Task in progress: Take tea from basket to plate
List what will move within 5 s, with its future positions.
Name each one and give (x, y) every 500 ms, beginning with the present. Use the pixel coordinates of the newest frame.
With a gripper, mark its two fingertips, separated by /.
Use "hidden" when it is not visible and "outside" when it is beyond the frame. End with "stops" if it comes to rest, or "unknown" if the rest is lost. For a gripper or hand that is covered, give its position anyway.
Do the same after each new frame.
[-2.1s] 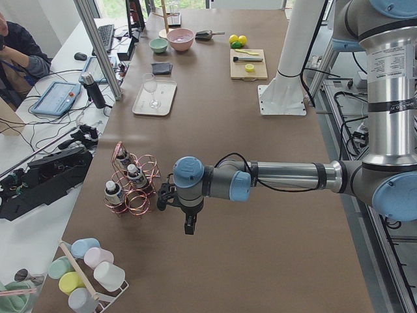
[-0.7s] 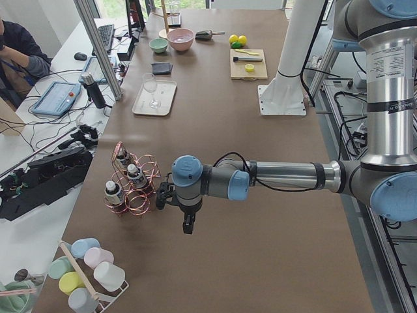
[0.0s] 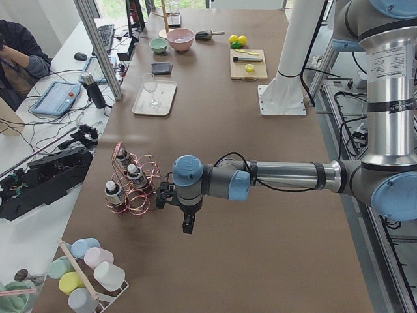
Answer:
robot's left gripper: (190, 229)/(194, 206) (188, 230)/(193, 207) (188, 230)/(194, 207) (186, 225)/(192, 203) (181, 219)/(188, 197) (172, 208)/(182, 187) (161, 197)/(180, 182) (140, 182)/(164, 176) (112, 168)/(136, 166) (105, 153)/(129, 152) (104, 153)/(127, 154)

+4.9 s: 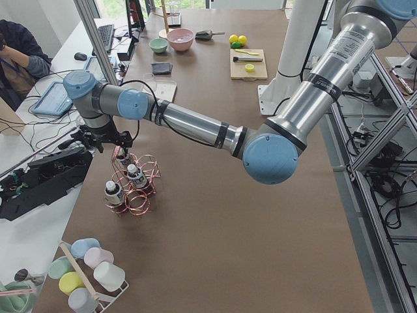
copper wire basket: (133, 182) (133, 182) (136, 179) (143, 172) (150, 165) (165, 143) (184, 117) (200, 97) (211, 86) (214, 87) (215, 88)
tea bottle with white cap: (126, 162) (126, 162) (129, 159) (135, 151) (141, 144) (156, 124) (174, 101) (190, 84) (202, 75) (206, 75) (207, 75)
tea bottle with white cap: (139, 180) (139, 180) (142, 177) (150, 168) (157, 160) (172, 139) (190, 113) (206, 94) (217, 84) (221, 84) (222, 84)
tea bottle with white cap: (116, 197) (116, 197) (119, 194) (126, 186) (132, 178) (150, 156) (171, 128) (189, 108) (201, 97) (205, 95) (206, 96)
robot's left gripper: (104, 152)/(127, 152) (109, 158)/(128, 159) (111, 157)/(128, 158) (119, 156)/(124, 156) (126, 139)/(132, 139) (148, 110)/(154, 110) (172, 85)/(177, 85) (192, 64)/(196, 64) (205, 56)/(209, 55) (211, 57)/(215, 57) (210, 58)/(214, 58)
robot's right gripper: (218, 7)/(219, 2) (218, 7)/(219, 2) (218, 7)/(219, 2) (218, 6)/(219, 2) (218, 6)/(219, 2) (218, 6)/(219, 2) (218, 7)/(219, 2) (218, 7)/(218, 2) (213, 11)/(212, 7) (200, 24)/(198, 19) (192, 36)/(187, 32)

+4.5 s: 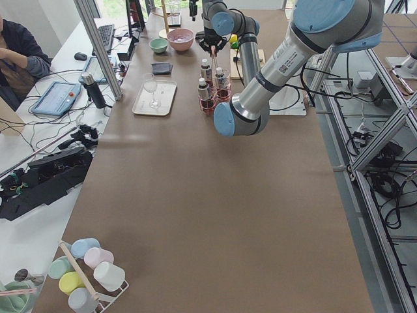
tea bottle with white cap: (207, 75) (207, 75) (208, 76) (208, 76) (208, 76) (208, 76) (208, 76) (207, 73) (207, 71) (207, 69) (204, 61)
robot's right gripper: (199, 24)/(197, 20) (192, 37)/(186, 32) (194, 43)/(186, 40) (197, 51)/(188, 48) (206, 59)/(197, 56) (212, 63)/(202, 59) (214, 68)/(205, 63) (212, 68)/(205, 65) (211, 68)/(205, 65) (209, 61)/(205, 59) (207, 50)/(204, 48)

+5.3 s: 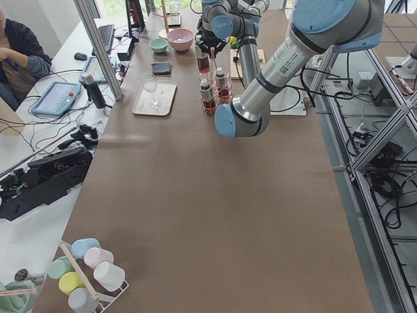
copper wire basket: (216, 88) (212, 87) (208, 86) (199, 95) (190, 104) (181, 114) (162, 143) (143, 170) (137, 178) (132, 185) (131, 187)
tea bottle with white cap: (202, 55) (189, 47) (176, 38) (169, 46) (163, 57) (157, 69) (158, 72) (159, 76) stops
tea bottle with white cap: (222, 84) (219, 83) (215, 82) (206, 91) (197, 101) (187, 112) (168, 139) (150, 166) (144, 174) (138, 182) (137, 185)
tea bottle with white cap: (207, 96) (204, 96) (200, 95) (191, 105) (180, 116) (170, 127) (148, 158) (127, 187) (120, 195) (112, 202) (112, 205)
robot's left gripper: (211, 59)/(215, 58) (210, 58)/(214, 58) (208, 58)/(212, 58) (202, 57)/(206, 57) (189, 64)/(194, 63) (169, 84)/(174, 83) (147, 110)/(153, 110) (125, 142)/(131, 142) (117, 161)/(123, 160) (112, 166)/(118, 166) (112, 166)/(118, 166)
robot's right gripper: (202, 40)/(198, 38) (193, 31)/(190, 29) (178, 25)/(174, 23) (160, 33)/(158, 31) (153, 49)/(151, 47) (156, 59)/(154, 56) (159, 64)/(157, 61) (162, 66)/(158, 60) (162, 60)/(157, 52) (177, 42)/(173, 35) (191, 27)/(191, 21)

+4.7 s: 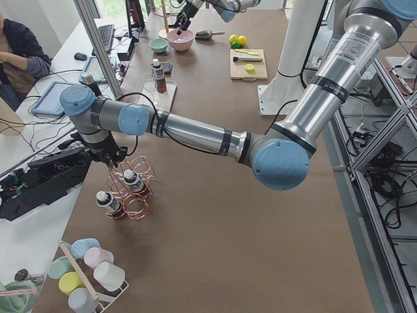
robot's left gripper: (111, 166)/(117, 166) (113, 166)/(119, 166) (113, 165)/(119, 165) (105, 161)/(129, 163) (116, 157)/(141, 156) (152, 184)/(174, 170) (178, 211)/(187, 188) (197, 224)/(199, 200) (205, 235)/(205, 210) (203, 235)/(204, 210) (202, 233)/(204, 209)
robot's right gripper: (182, 38)/(179, 31) (197, 24)/(198, 18) (214, 19)/(216, 14) (216, 16)/(219, 11) (211, 20)/(215, 15) (209, 20)/(213, 16) (210, 15)/(215, 11) (212, 12)/(217, 7) (216, 10)/(222, 6) stops

